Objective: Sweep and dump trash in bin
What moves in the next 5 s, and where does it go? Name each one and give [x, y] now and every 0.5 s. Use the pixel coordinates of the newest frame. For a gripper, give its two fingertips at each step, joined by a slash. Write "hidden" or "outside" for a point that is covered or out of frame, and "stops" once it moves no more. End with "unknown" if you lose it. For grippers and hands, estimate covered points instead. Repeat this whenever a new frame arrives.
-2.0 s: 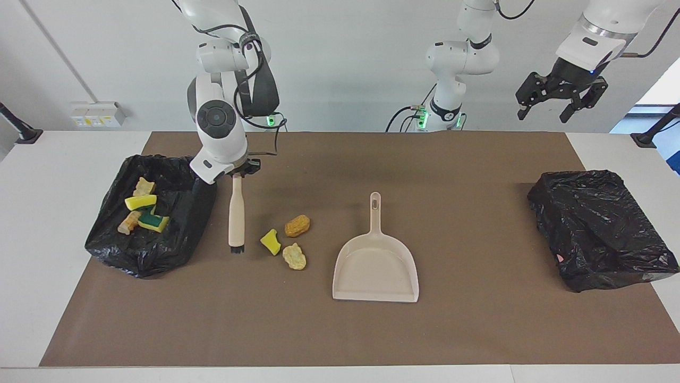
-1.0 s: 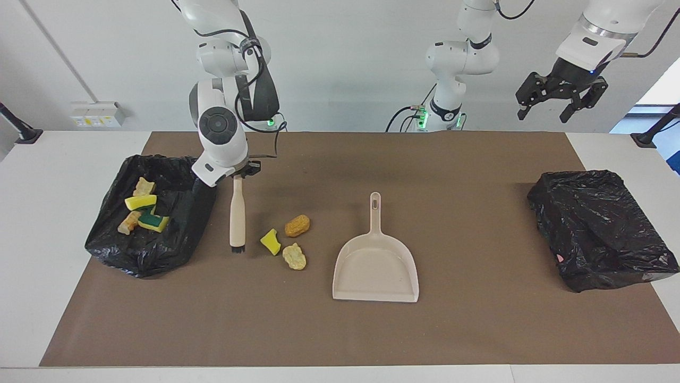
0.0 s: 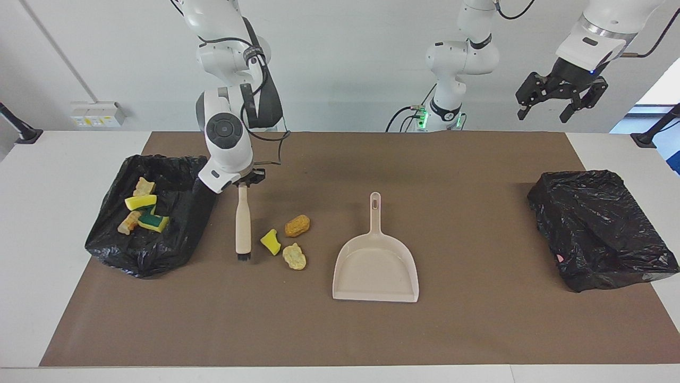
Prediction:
beige hand brush: [243, 222] [243, 222] [243, 222] [243, 222] [258, 228] [262, 229] [276, 226] [280, 223] [262, 223] [273, 217] [314, 209]
beige dustpan: [375, 259] [375, 259] [375, 259] [375, 259] [375, 259] [375, 259] [379, 262] [387, 252] [392, 235] [384, 230] [377, 226]
yellow sponge piece: [271, 242] [271, 242] [271, 242] [271, 242] [275, 242] [277, 242] [290, 241] [296, 240] [285, 243] [290, 242] [333, 238]
brown oval bread roll: [297, 226] [297, 226] [297, 226] [297, 226] [297, 226] [297, 226] [304, 222] [311, 219] [312, 220] [312, 220] [354, 220]
robot's left gripper: [523, 117]/[563, 119] [498, 116]/[538, 120] [423, 154]/[458, 159] [385, 196]/[417, 197] [363, 215]/[393, 216] [365, 221]/[384, 222] [378, 222]/[388, 223] [417, 206]/[425, 211] [425, 202]/[431, 210] [413, 205]/[418, 213] [408, 201]/[412, 209]
robot's right gripper: [239, 185]/[247, 185] [239, 185]/[248, 185] [239, 185]/[248, 185] [239, 187]/[248, 187] [249, 194]/[257, 193] [253, 193]/[262, 193] [274, 191]/[282, 191] [291, 187]/[299, 188] [258, 186]/[267, 186] [273, 179]/[281, 179] [317, 175]/[324, 174]

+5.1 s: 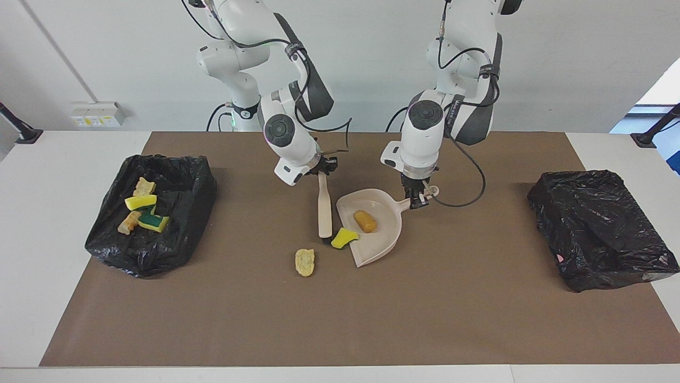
beige hand brush: [324, 207] [335, 210] [307, 218] [298, 240] [327, 235] [349, 218] [330, 218] [302, 227] [333, 213] [357, 200] [357, 178]
beige dustpan: [375, 224] [376, 221] [378, 224] [379, 226] [379, 227] [380, 225] [382, 224] [385, 225] [386, 229] [386, 228] [400, 224]
yellow sponge piece: [344, 237] [353, 238] [354, 241] [356, 242] [371, 237] [385, 230] [384, 230] [387, 232] [389, 236] [393, 234] [403, 232]
brown oval bread roll: [364, 220] [385, 219] [388, 221] [390, 221] [393, 219] [395, 217] [396, 217] [399, 220] [400, 222] [401, 221] [414, 218]
pale yellow pastry: [305, 262] [305, 262] [305, 262] [314, 257] [345, 242] [366, 230] [349, 236] [325, 246] [350, 241] [372, 228] [389, 222]
robot's left gripper: [408, 199]/[413, 207] [410, 198]/[414, 205] [411, 198]/[417, 205] [411, 197]/[417, 204] [412, 197]/[417, 205] [413, 198]/[418, 206] [420, 202]/[424, 210] [420, 202]/[424, 210] [419, 203]/[424, 210] [425, 201]/[430, 209] [440, 203]/[444, 211]
robot's right gripper: [324, 174]/[331, 173] [328, 176]/[336, 174] [272, 190]/[280, 189] [270, 217]/[278, 215] [321, 198]/[328, 195] [336, 178]/[344, 177] [317, 156]/[326, 156] [284, 191]/[292, 190] [329, 178]/[337, 176] [354, 157]/[362, 155] [356, 133]/[364, 133]

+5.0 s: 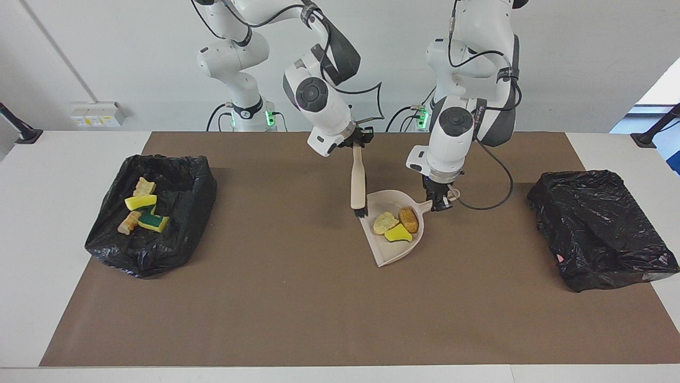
beige hand brush: [358, 180] [346, 155] [342, 151] stops
beige dustpan: [395, 224] [450, 217] [513, 213] [578, 206] [626, 199] [644, 201] [656, 190] [619, 208] [544, 234] [507, 245] [427, 253]
yellow sponge piece: [398, 233] [454, 225] [518, 221] [585, 214] [627, 208] [620, 215] [602, 223] hidden [602, 223] stops
brown oval bread roll: [409, 219] [466, 211] [529, 206] [597, 198] [642, 193] [631, 198] [606, 199] hidden [602, 200] stops
pale yellow pastry: [385, 222] [439, 213] [501, 209] [566, 200] [608, 195] [600, 202] [561, 195] hidden [561, 195] stops
robot's left gripper: [437, 203]/[441, 211] [491, 193]/[496, 202] [578, 183]/[586, 192] [664, 172]/[673, 180] outside outside outside outside [588, 197]/[598, 205] [481, 207]/[491, 212] [404, 211]/[415, 214]
robot's right gripper: [354, 135]/[363, 135] [346, 123]/[353, 123] [338, 123]/[345, 123] [336, 128]/[342, 128] [332, 130]/[352, 130] [305, 154]/[332, 156] [246, 170]/[277, 174] [181, 131]/[218, 137] [156, 107]/[194, 113] stops

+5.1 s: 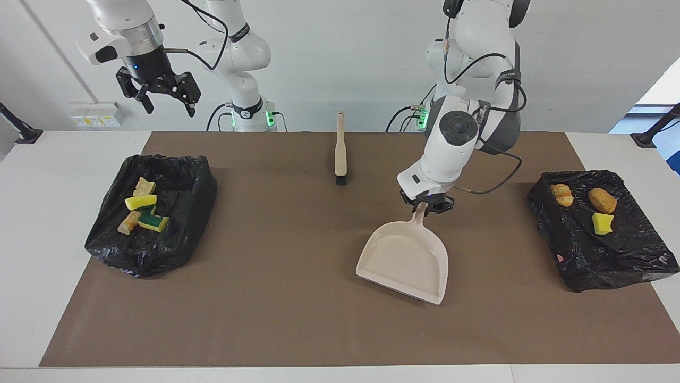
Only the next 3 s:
beige dustpan: [405, 255] [357, 254] [343, 254] stops
robot's left gripper: [395, 210]/[405, 213] [352, 215]/[362, 215] [335, 216]/[344, 216] [335, 205]/[366, 205] [413, 173]/[448, 174] [505, 130]/[544, 134] [525, 113]/[566, 117]

